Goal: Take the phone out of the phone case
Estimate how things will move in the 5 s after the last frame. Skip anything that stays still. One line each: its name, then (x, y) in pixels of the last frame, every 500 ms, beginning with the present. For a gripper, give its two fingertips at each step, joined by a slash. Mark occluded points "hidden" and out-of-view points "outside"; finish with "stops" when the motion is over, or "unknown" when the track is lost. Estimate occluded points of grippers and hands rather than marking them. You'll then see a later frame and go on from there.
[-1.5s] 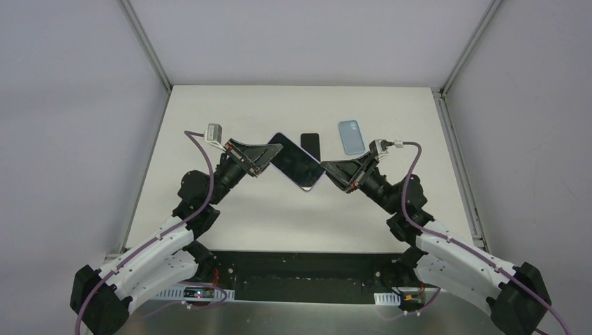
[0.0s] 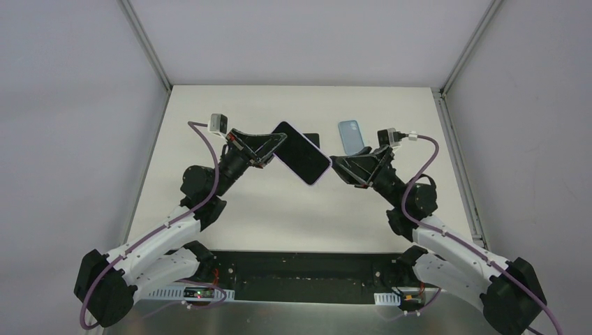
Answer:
robot's left gripper: (285, 132)/(284, 132) (284, 132)/(284, 132) (286, 132)/(285, 131) (287, 132)/(286, 132) (287, 132)/(287, 132) (289, 129)/(288, 129) (294, 126)/(293, 125) (299, 124)/(298, 124) (298, 124)/(297, 123) (297, 125)/(296, 124) (293, 122)/(292, 121)
robot's right gripper: (336, 157)/(328, 158) (337, 167)/(331, 168) (332, 165)/(327, 167) (332, 161)/(328, 163) (330, 158)/(329, 159) (334, 159)/(332, 159) (337, 159)/(335, 159) (340, 161)/(338, 161) (340, 164)/(338, 163) (342, 170)/(338, 169) (342, 179)/(335, 176)

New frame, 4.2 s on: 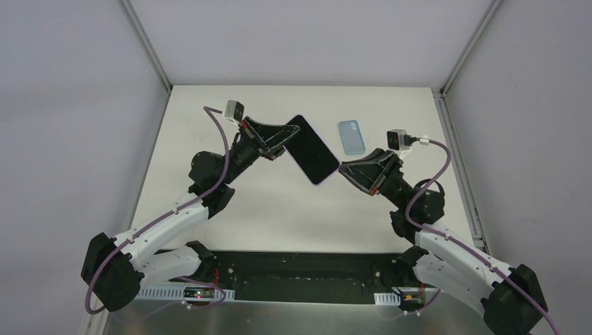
phone in lilac case: (311, 150) (309, 147) (308, 148) (300, 154) (289, 156) (285, 158) (286, 160) (290, 162) stops
robot's left gripper: (298, 125)/(297, 124) (293, 122)/(292, 121) (293, 124)/(293, 124) (289, 135)/(289, 135) (273, 139)/(273, 138) (268, 141)/(268, 141) (273, 145)/(274, 144) stops
robot's right gripper: (339, 165)/(337, 164) (347, 177)/(338, 173) (341, 184)/(337, 181) (335, 175)/(341, 180) (329, 175)/(346, 184) (320, 182)/(329, 190) (311, 184)/(316, 189) stops

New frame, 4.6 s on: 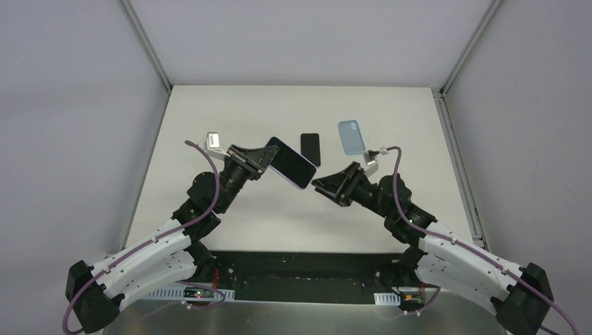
robot's right gripper: (313, 181)/(316, 186) (311, 183)/(314, 187) (311, 184)/(313, 188) (310, 183)/(312, 188) (309, 183)/(311, 187) (308, 183)/(311, 187) (308, 182)/(310, 187) (308, 181)/(310, 187) (321, 186)/(324, 192) (329, 184)/(333, 190) (325, 178)/(329, 185)

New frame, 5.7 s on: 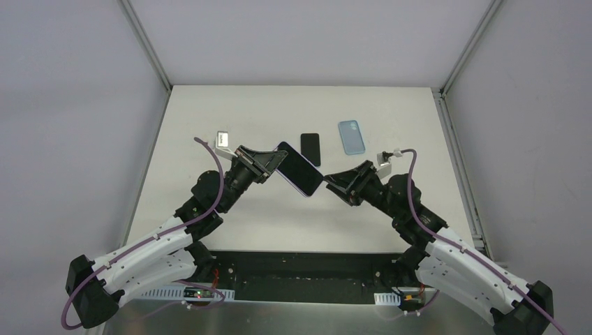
robot's right gripper: (325, 176)/(328, 183) (327, 176)/(329, 182) (326, 178)/(328, 183) (325, 177)/(327, 182) (323, 176)/(325, 181) (321, 177)/(323, 182) (327, 180)/(330, 185) (324, 187)/(327, 193) stops

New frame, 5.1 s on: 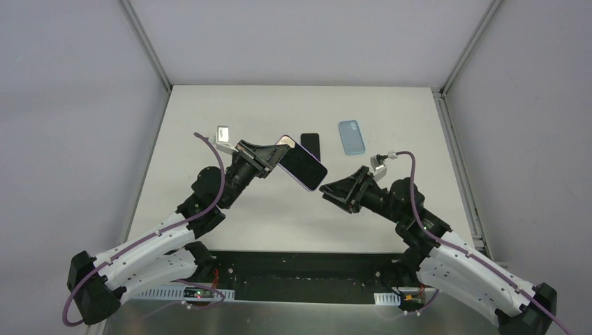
robot's left gripper: (288, 145)/(288, 145) (288, 145)/(289, 145) (288, 145)/(289, 145) (289, 146)/(289, 145) (289, 146)/(290, 145) (290, 146)/(290, 146) (291, 146)/(291, 145) (291, 147)/(292, 147) (291, 146)/(291, 146) (294, 145)/(294, 144) (299, 141)/(300, 141)
robot's right gripper: (320, 187)/(323, 194) (319, 187)/(323, 194) (324, 188)/(327, 194) (322, 189)/(325, 194) (320, 189)/(323, 194) (319, 188)/(322, 194) (318, 187)/(321, 193) (316, 186)/(319, 192) (319, 181)/(322, 187) (321, 176)/(322, 183) (325, 171)/(323, 177)

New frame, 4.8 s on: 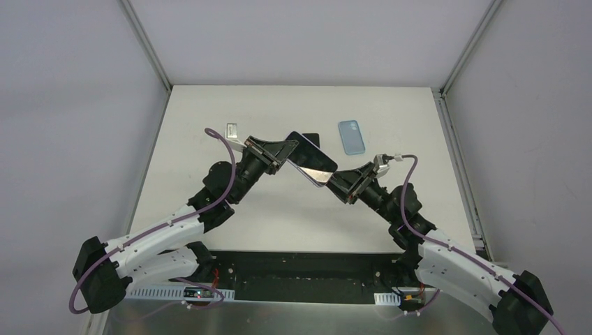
phone in lilac case: (311, 159) (313, 158) (317, 159) (319, 159) (318, 160) (317, 162) (318, 164) (321, 169) (326, 178) (330, 186) (330, 190)
robot's left gripper: (298, 142)/(298, 142) (301, 142)/(301, 141) (305, 142)/(305, 141) (305, 142)/(306, 141) (305, 144)/(305, 143) (305, 149)/(306, 144) (295, 151)/(300, 146) (267, 156)/(277, 152) (258, 162)/(279, 162) (282, 170)/(307, 179) (310, 182)/(329, 205)
robot's right gripper: (324, 173)/(323, 179) (324, 172)/(323, 176) (322, 175)/(321, 179) (323, 174)/(322, 178) (324, 176)/(324, 176) (324, 178)/(324, 178) (325, 179)/(325, 179) (333, 185)/(333, 185) (334, 191)/(334, 191) (337, 198)/(337, 198) (337, 200)/(337, 200)

